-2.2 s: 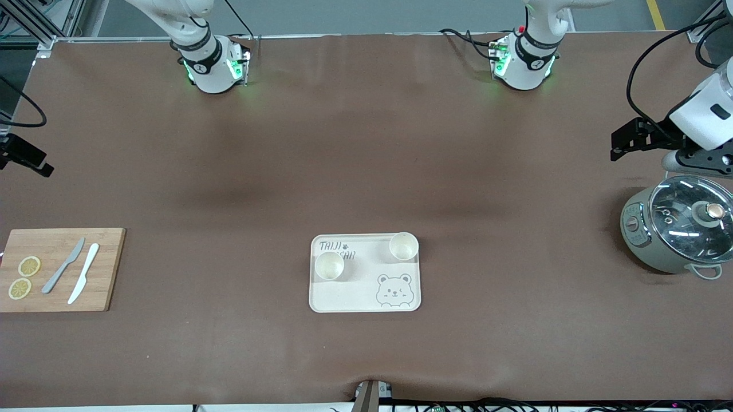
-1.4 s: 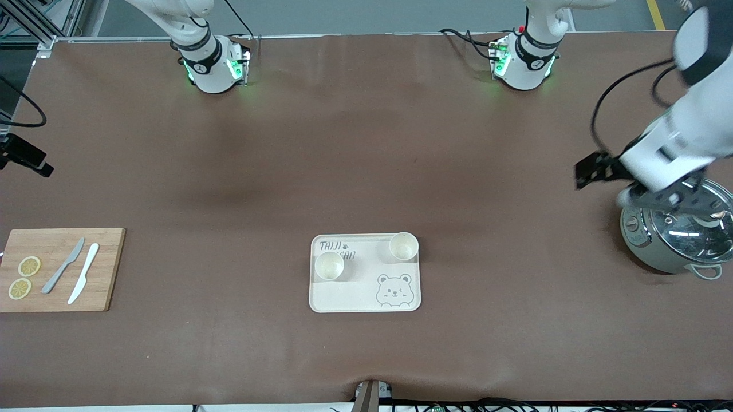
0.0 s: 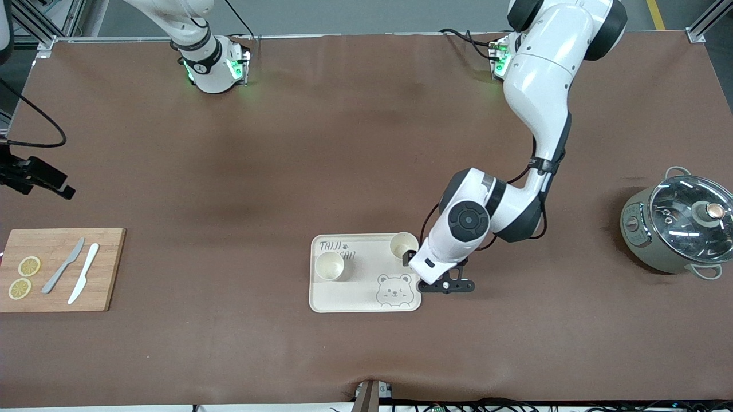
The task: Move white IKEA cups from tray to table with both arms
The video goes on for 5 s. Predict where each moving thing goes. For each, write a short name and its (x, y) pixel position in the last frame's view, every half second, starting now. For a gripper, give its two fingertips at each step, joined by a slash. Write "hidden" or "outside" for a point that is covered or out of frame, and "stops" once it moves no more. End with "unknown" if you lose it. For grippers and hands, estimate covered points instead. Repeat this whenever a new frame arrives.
white cup: (403, 246) (403, 246) (403, 246) (403, 246) (405, 248) (431, 243) (487, 221) (543, 200) (537, 202) stops
robot's left gripper: (412, 266)/(445, 265) (403, 257)/(435, 256) (398, 253)/(429, 252) (402, 252)/(429, 251) (413, 251)/(418, 251) (444, 256)/(445, 256) (573, 211)/(574, 211) (568, 200)/(570, 200) (545, 206)/(546, 206) (541, 211)/(544, 211) (541, 203)/(565, 208)
robot's right gripper: (32, 191)/(71, 196) (69, 190)/(109, 194) (150, 229)/(183, 238) (195, 248)/(227, 260) (254, 253)/(285, 267) (273, 262)/(304, 274) (284, 261)/(317, 267) (292, 264)/(324, 268) (298, 264)/(329, 268) (300, 264)/(331, 267) (306, 264)/(329, 267)

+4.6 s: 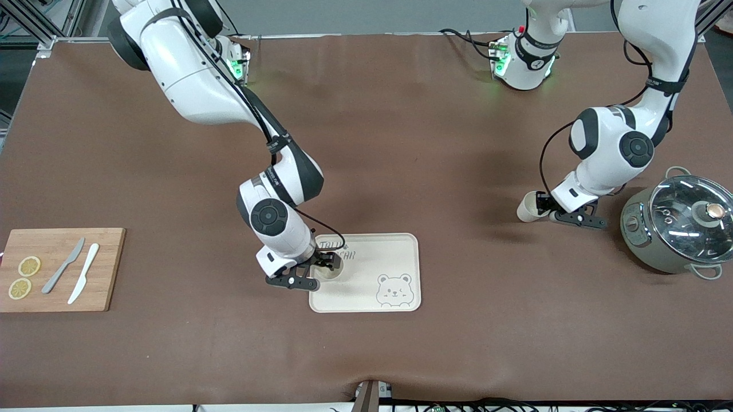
white cup: (330, 265) (330, 265) (330, 265) (289, 269) (248, 272) (197, 274) (142, 276) (140, 287) (150, 295) (156, 296) (158, 296)
robot's left gripper: (539, 212)/(548, 214) (546, 202)/(576, 208) (552, 252)/(586, 254) (517, 263)/(554, 264) (618, 207)/(665, 209) (623, 179)/(672, 185) (599, 157)/(649, 165) (599, 161)/(647, 167) (612, 160)/(661, 165) (607, 155)/(657, 161) (601, 155)/(650, 162)
robot's right gripper: (301, 263)/(332, 267) (309, 265)/(326, 267) (317, 266)/(318, 267) (308, 268)/(309, 268) (253, 271)/(254, 271) (187, 275)/(188, 275) (126, 278)/(127, 277) (127, 290)/(128, 290) (138, 299)/(139, 299) (145, 300)/(146, 299) (140, 303)/(152, 301)

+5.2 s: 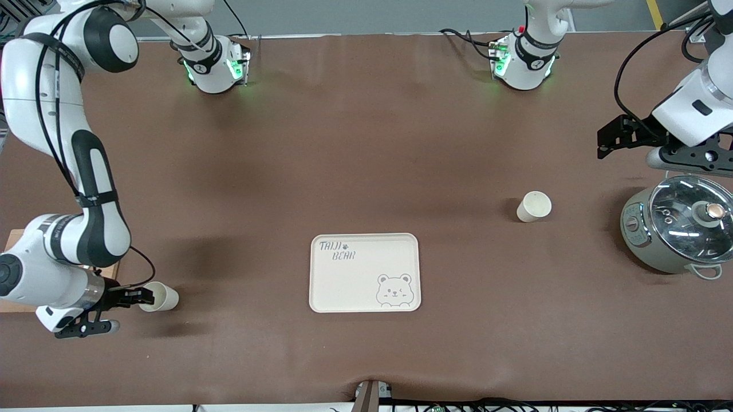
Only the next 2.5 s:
robot's right gripper: (129, 303)/(151, 300) (64, 263)/(104, 261) (5, 193)/(56, 190) (56, 212)/(101, 214) (49, 216)/(97, 217) (19, 180)/(65, 182)

